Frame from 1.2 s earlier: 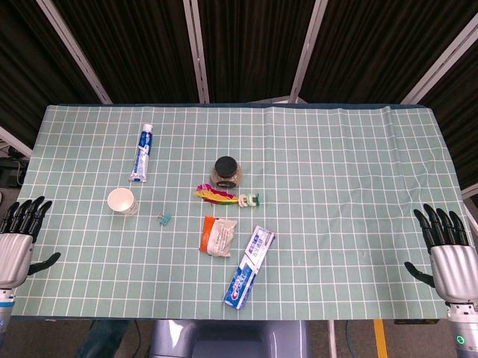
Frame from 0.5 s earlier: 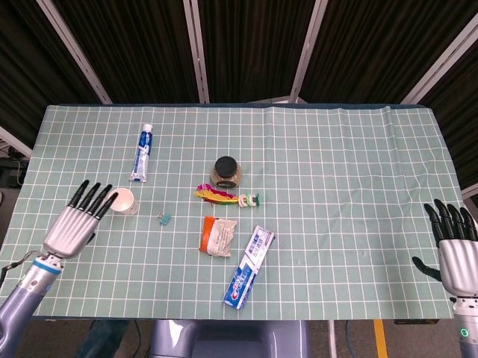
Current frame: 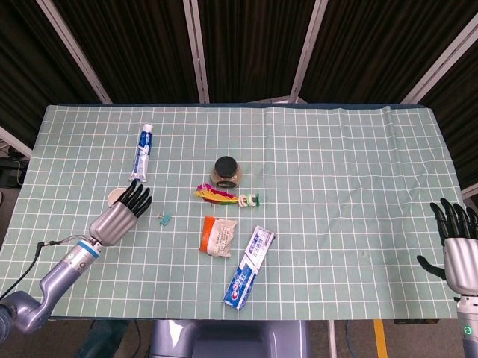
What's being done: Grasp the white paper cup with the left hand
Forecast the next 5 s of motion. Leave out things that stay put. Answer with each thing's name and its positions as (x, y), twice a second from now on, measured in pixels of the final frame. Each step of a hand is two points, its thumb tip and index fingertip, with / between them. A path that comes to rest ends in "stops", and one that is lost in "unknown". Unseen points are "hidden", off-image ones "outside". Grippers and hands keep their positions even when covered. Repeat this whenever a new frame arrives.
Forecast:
white paper cup: (123, 202) (123, 202) (122, 202) (122, 214) (120, 224) (120, 223) (122, 219) (122, 217) (116, 220) (122, 214) (144, 206)
left robot hand: (127, 220)/(152, 198) (128, 219)/(151, 198) (128, 218)/(143, 204) (122, 225)/(129, 206) (117, 236)/(126, 200) (119, 237)/(137, 199) (126, 235)/(148, 207) (132, 234)/(153, 213) (125, 233)/(143, 222) (127, 229)/(138, 208) (146, 213)/(143, 190)

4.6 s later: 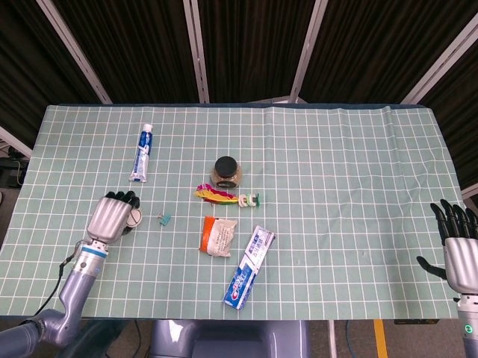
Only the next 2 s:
white paper cup: (124, 213) (149, 204) (155, 209) (161, 217) (161, 217)
left robot hand: (128, 228)/(137, 205) (150, 210)/(145, 186) (157, 214)/(153, 192) (163, 222)/(159, 201) (145, 221)/(135, 170)

